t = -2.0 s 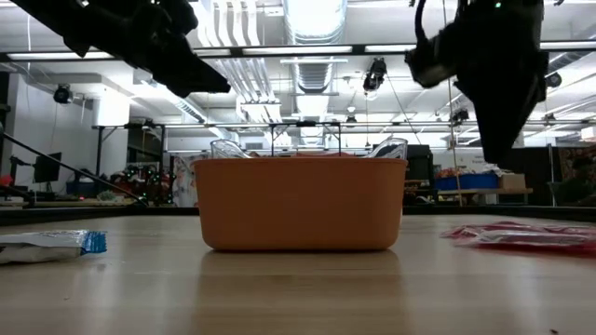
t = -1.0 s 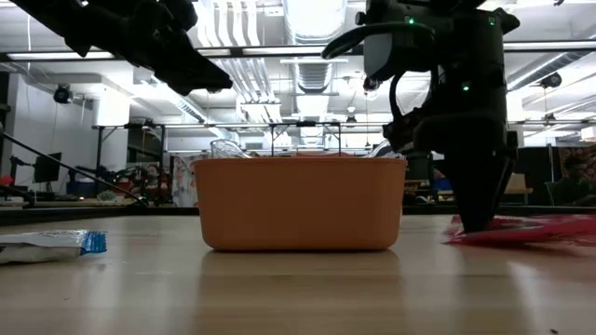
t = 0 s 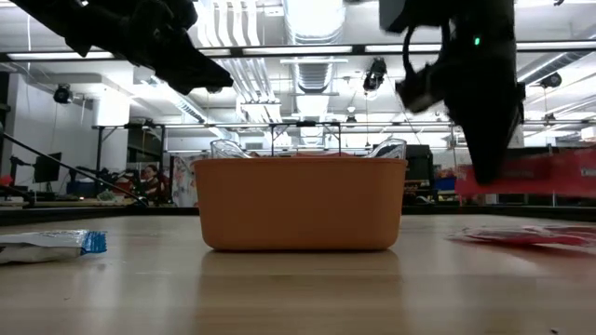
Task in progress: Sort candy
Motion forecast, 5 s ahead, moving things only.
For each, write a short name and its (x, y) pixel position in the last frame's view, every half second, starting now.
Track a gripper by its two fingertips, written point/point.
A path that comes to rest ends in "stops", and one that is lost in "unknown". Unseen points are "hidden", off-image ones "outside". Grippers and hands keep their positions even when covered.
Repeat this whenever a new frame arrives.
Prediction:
red candy packet: (535, 175) (412, 102) (321, 92) (315, 149) (313, 150) (313, 152) hidden hidden hidden hidden hidden
robot's left gripper: (230, 82)/(228, 78) (232, 79)/(230, 74) (235, 69)/(234, 64) (233, 74)/(232, 69) (233, 74)/(232, 68) stops
robot's right gripper: (485, 186)/(485, 186) (381, 84)/(381, 84) (307, 82)/(308, 82) (307, 137)/(309, 136) (310, 137)/(312, 136) (310, 142)/(312, 142) (307, 142)/(315, 142) (309, 20)/(303, 46) (310, 94)/(310, 101) (294, 139)/(294, 139) (274, 162)/(274, 162)

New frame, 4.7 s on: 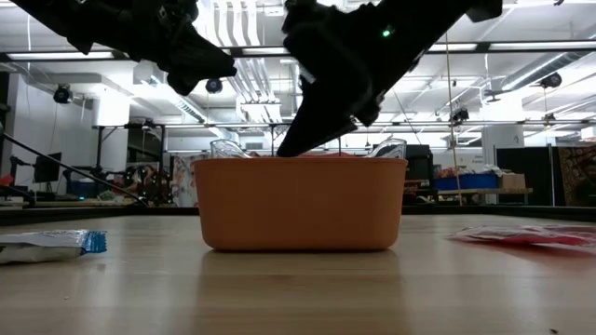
silver and blue snack bar: (45, 246) (45, 246) (45, 246) (45, 246) (45, 246) (45, 246) (45, 246) (45, 246) (47, 244) (62, 214) (116, 75)
robot's left gripper: (234, 70)/(232, 64) (235, 69)/(233, 63) (236, 70)/(234, 64) (235, 70)/(234, 64) (234, 74)/(232, 68) (156, 84)/(147, 71) (61, 89)/(45, 73) (17, 185)/outside (36, 254)/outside (25, 251)/(20, 252) (90, 96)/(89, 95)
robot's right gripper: (285, 155)/(286, 155) (272, 171)/(272, 171) (266, 154)/(266, 154) (266, 178)/(266, 178) (256, 119)/(256, 119) (315, 41)/(315, 41) outside (361, 7)/(361, 7) (366, 12)/(365, 12) (366, 14)/(366, 14) (408, 34)/(408, 34)

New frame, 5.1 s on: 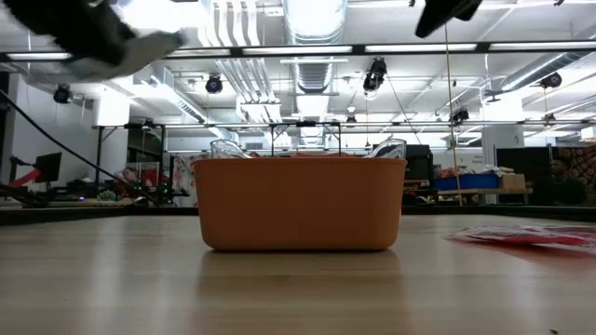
red candy packet: (570, 230) (570, 230) (570, 230) (570, 230) (570, 230) (570, 230) (570, 230) (570, 230) (570, 230) (572, 230) (556, 198)
silver and blue snack bar: (123, 56) (226, 37) (281, 86) (296, 125) hidden hidden hidden hidden hidden hidden hidden
robot's left gripper: (120, 75)/(119, 74) (234, 52)/(234, 52) (276, 100)/(276, 99) (298, 142)/(297, 139) (291, 141)/(287, 135) (242, 62)/(231, 49) (199, 10)/outside outside outside outside outside
robot's right gripper: (417, 36)/(417, 36) (458, 41)/(458, 41) (490, 47)/(490, 47) (495, 66)/(495, 66) (504, 82)/(504, 82) (570, 81)/(570, 81) outside (569, 179)/(580, 181) (563, 214)/(581, 217) (576, 252)/(586, 250) (572, 227)/(573, 227)

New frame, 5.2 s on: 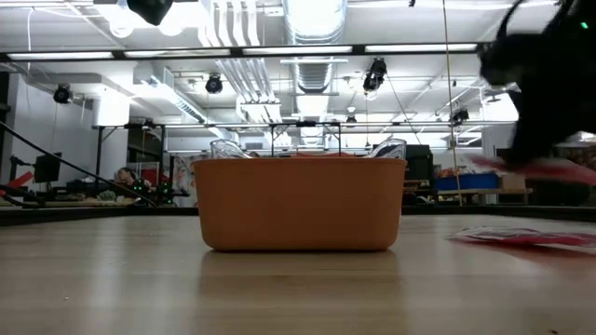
red candy packet: (540, 170) (420, 103) (352, 105) (335, 138) hidden hidden hidden hidden hidden hidden hidden
robot's left gripper: outside outside outside outside outside outside (193, 38)/(185, 16) (31, 100)/(2, 68) outside outside outside
robot's right gripper: (521, 177)/(521, 177) (414, 99)/(414, 99) (346, 98)/(347, 98) (331, 134)/(332, 134) (320, 147)/(326, 147) (321, 149)/(333, 150) (323, 121)/(333, 124) (332, 109)/(340, 114) (330, 103)/(337, 109) stops

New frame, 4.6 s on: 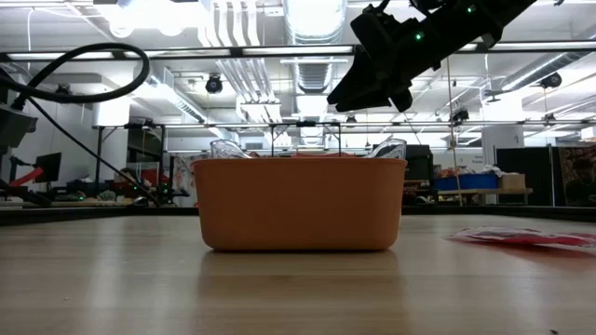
silver and blue snack bar: hidden hidden (33, 138) (114, 71) (212, 32) (269, 69) (294, 105) (300, 115) (296, 115) hidden hidden
robot's left gripper: outside outside outside (118, 70)/(116, 69) (210, 16)/(209, 15) (279, 67)/(278, 67) (299, 109)/(298, 109) (303, 109)/(303, 109) (300, 110)/(299, 109) (298, 117)/(293, 112) (280, 63)/(271, 56)
robot's right gripper: (330, 102)/(337, 108) (330, 99)/(336, 105) (363, 59)/(365, 68) (501, 52)/(495, 70) (532, 49)/(528, 70) (517, 55)/(514, 74) (515, 75)/(514, 91) (516, 101)/(519, 114) (515, 108)/(519, 121) (512, 106)/(517, 119) (497, 100)/(506, 116)

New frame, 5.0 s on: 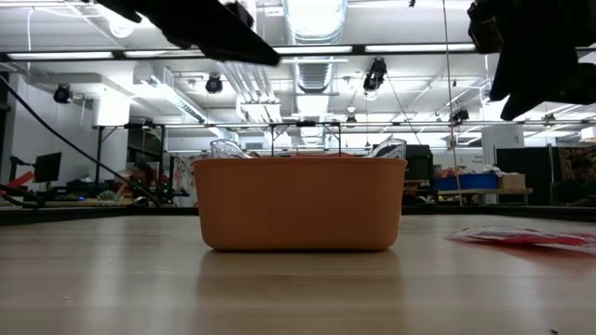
red candy packet: (531, 236) (531, 236) (531, 236) (532, 237) (535, 238) (540, 236) (543, 235) (546, 234) (548, 234) (547, 232) (546, 227)
robot's left gripper: (280, 63)/(271, 56) (221, 4)/outside outside outside outside outside outside (207, 6)/outside (207, 8)/outside (208, 4)/outside (211, 7)/outside
robot's right gripper: (497, 100)/(506, 116) (504, 139)/(515, 151) (498, 162)/(511, 166) (513, 226)/(541, 219) (528, 245)/(542, 238) (544, 243)/(545, 243) (490, 137)/(490, 137) (477, 99)/(477, 100) (536, 176)/(538, 172) (582, 236)/(569, 222) (577, 253)/(573, 248)

